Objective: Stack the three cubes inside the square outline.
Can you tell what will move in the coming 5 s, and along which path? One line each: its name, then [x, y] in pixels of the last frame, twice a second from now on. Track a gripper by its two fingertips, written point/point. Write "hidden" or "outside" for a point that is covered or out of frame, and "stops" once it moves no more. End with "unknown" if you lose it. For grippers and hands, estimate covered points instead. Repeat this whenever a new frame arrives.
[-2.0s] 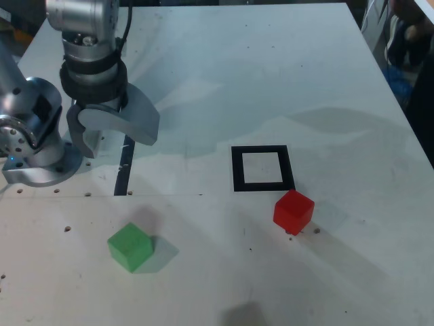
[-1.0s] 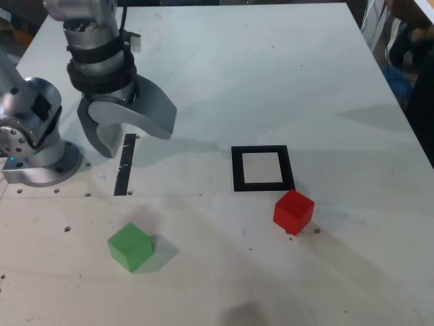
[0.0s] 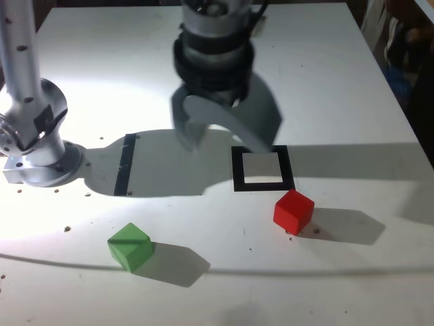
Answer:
red cube: [294, 213] [294, 213] [294, 213] [294, 213] [294, 213] [286, 170] [266, 152] [261, 153] [261, 157] [262, 161] hidden
gripper: [273, 162]/[206, 139] [320, 202]/[256, 170] [318, 233]/[267, 201] [294, 225]/[273, 211] [299, 224]/[284, 214] [294, 177]/[280, 171] [266, 148]/[252, 145] [263, 163]/[249, 160] [287, 171]/[249, 165] [295, 164]/[240, 153] [324, 231]/[243, 196]

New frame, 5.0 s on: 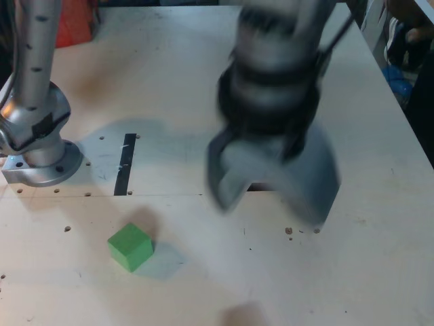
gripper: [324, 231]/[243, 196] outside/[148, 325] outside outside outside outside/[268, 311] outside/[265, 297] [304, 303]/[259, 243] [322, 295]/[240, 252] [293, 255]/[224, 233] [306, 287]/[240, 271]

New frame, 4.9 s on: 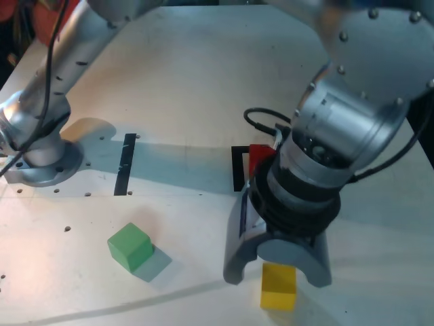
yellow cube: [279, 287] [279, 287] [285, 284] [273, 168] [266, 123] [265, 132] [263, 139] [263, 143] stops
gripper: [304, 282]/[237, 265] [288, 295]/[249, 286] [277, 294]/[264, 291] [275, 186]/[266, 185] [258, 126]/[251, 125] [259, 144]/[250, 143] [258, 148]/[249, 147] [280, 158]/[247, 152] [299, 133]/[238, 122] [230, 140]/[172, 103] [161, 164]/[118, 116]

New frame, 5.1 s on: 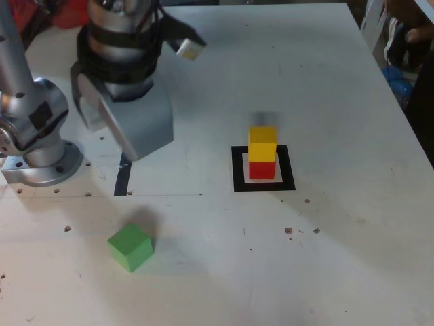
green cube: [131, 247] [131, 247] hidden hidden hidden hidden [177, 159] [245, 106] [258, 104] [262, 111] [264, 119]
gripper: [151, 173]/[109, 124] [123, 233]/[84, 183] [144, 265]/[93, 222] [137, 263]/[108, 238] [130, 266]/[113, 253] [119, 240]/[117, 239] [171, 156]/[169, 154] [241, 113]/[238, 113] [244, 120]/[241, 119] [264, 128]/[250, 125] [271, 137]/[249, 132]

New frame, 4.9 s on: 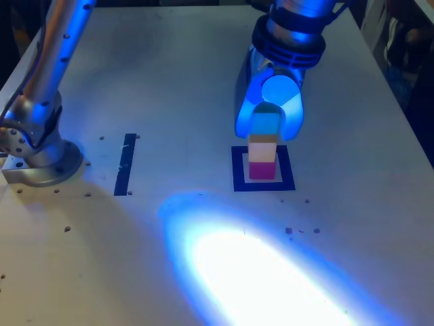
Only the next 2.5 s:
gripper: [266, 135]/[249, 131] [300, 147]/[244, 134] [302, 134]/[240, 122] [245, 144]/[177, 124] [201, 174]/[138, 147] [179, 178]/[121, 151]

